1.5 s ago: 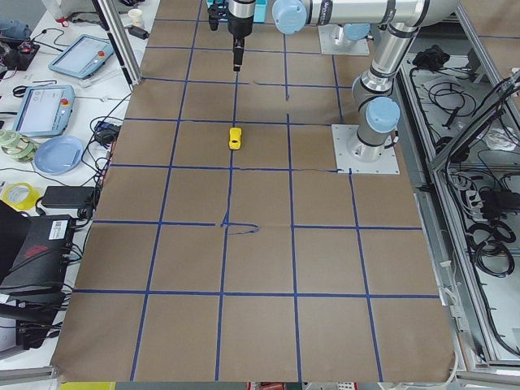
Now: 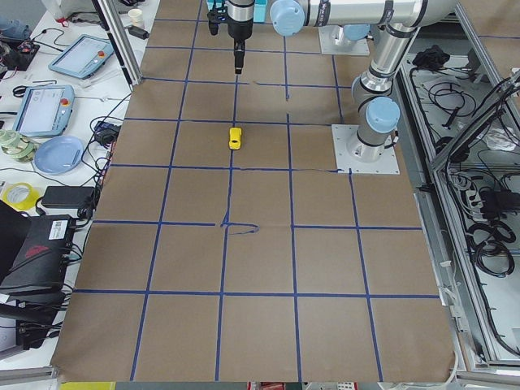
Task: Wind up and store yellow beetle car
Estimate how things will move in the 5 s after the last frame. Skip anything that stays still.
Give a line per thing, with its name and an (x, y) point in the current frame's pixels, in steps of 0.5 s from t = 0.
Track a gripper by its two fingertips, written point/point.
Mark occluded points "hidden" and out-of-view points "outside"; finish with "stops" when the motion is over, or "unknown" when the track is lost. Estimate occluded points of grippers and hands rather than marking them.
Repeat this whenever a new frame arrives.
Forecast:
yellow beetle toy car: (235, 138) (235, 138) (235, 138) (235, 138) (235, 138) (235, 138) (235, 138) (235, 138) (235, 140) (234, 147) (234, 153)
robot's left gripper: (238, 74)/(238, 56) (238, 76)/(240, 59) (231, 92)/(243, 78) (223, 111)/(244, 104) (219, 128)/(240, 126) (223, 133)/(242, 134) (224, 134)/(243, 134) (225, 135)/(243, 135) (230, 137)/(241, 136) (230, 141)/(239, 141) (230, 149)/(240, 149)

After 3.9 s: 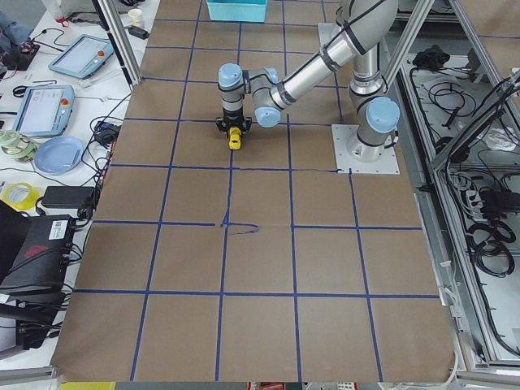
yellow beetle toy car: (235, 138) (235, 145) (234, 152) (234, 158) (235, 163) (235, 167) (236, 171) hidden hidden (218, 26) hidden
robot's left gripper: (227, 136)/(243, 136) (230, 139)/(239, 138) (230, 147)/(240, 147) (230, 157)/(240, 156) (231, 163)/(241, 163) (231, 168)/(241, 167) (229, 170)/(243, 169) (222, 169)/(244, 167) (217, 149)/(238, 144) (217, 118)/(234, 106) (222, 106)/(229, 89)

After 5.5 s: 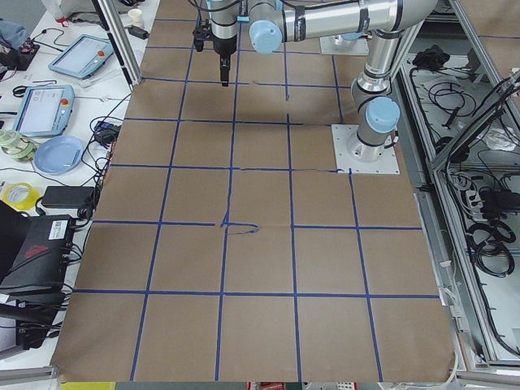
robot's left gripper: (226, 86)/(226, 68) (232, 67)/(232, 50) (235, 60)/(235, 43) stops
robot's right gripper: (233, 2)/outside (230, 9)/(215, 1) (226, 16)/(210, 12) (226, 23)/(211, 21) (226, 26)/(212, 25) (223, 26)/(215, 25) (222, 13)/(214, 13) outside outside outside outside

